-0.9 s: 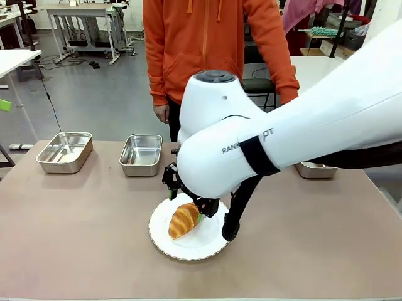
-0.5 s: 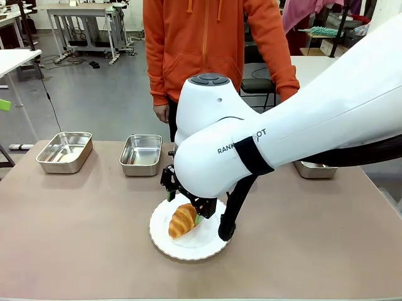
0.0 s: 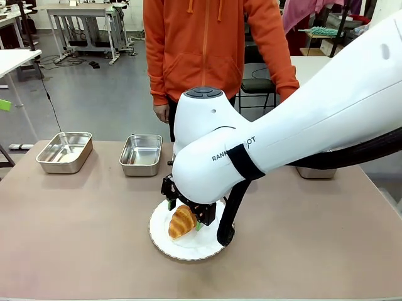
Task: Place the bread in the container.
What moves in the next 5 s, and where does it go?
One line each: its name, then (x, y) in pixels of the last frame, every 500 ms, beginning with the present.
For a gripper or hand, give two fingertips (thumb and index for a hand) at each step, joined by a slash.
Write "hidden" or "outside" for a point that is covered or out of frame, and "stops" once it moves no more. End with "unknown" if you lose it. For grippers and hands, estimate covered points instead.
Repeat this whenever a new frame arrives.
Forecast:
croissant bread: (185, 220) (185, 220) (186, 220) (188, 220) (197, 211) (237, 168) (261, 150) (275, 147) (289, 143) (299, 143) (309, 144)
robot's right gripper: (197, 228)/(173, 209) (195, 226)/(172, 209) (191, 228)/(176, 218) (191, 226)/(181, 219) (192, 220)/(182, 213) (238, 169)/(225, 164) (271, 148)/(259, 149) (270, 147)/(258, 148) (317, 131)/(305, 133) (317, 139)/(307, 141) (314, 143)/(305, 145)

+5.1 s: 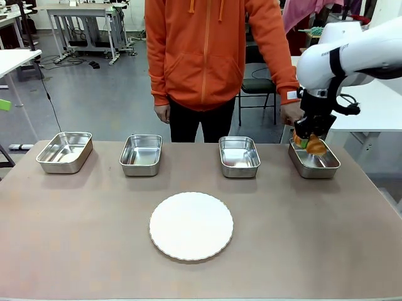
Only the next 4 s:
croissant bread: (311, 144) (313, 151) (318, 150) (312, 157) stops
human hand on the right: (288, 124)/(302, 136) (288, 124)/(301, 136) (288, 124)/(303, 136) (289, 124)/(304, 136) (287, 126)/(304, 134) (281, 127)/(295, 132) (252, 123)/(257, 127) (236, 120)/(237, 125) (233, 119)/(234, 124)
robot's right gripper: (313, 146)/(304, 148) (318, 152)/(303, 154) (328, 146)/(310, 149) (335, 141)/(311, 145) (334, 142)/(310, 146) (334, 142)/(310, 146) (332, 130)/(304, 131) (327, 148)/(294, 150) (323, 161)/(290, 167)

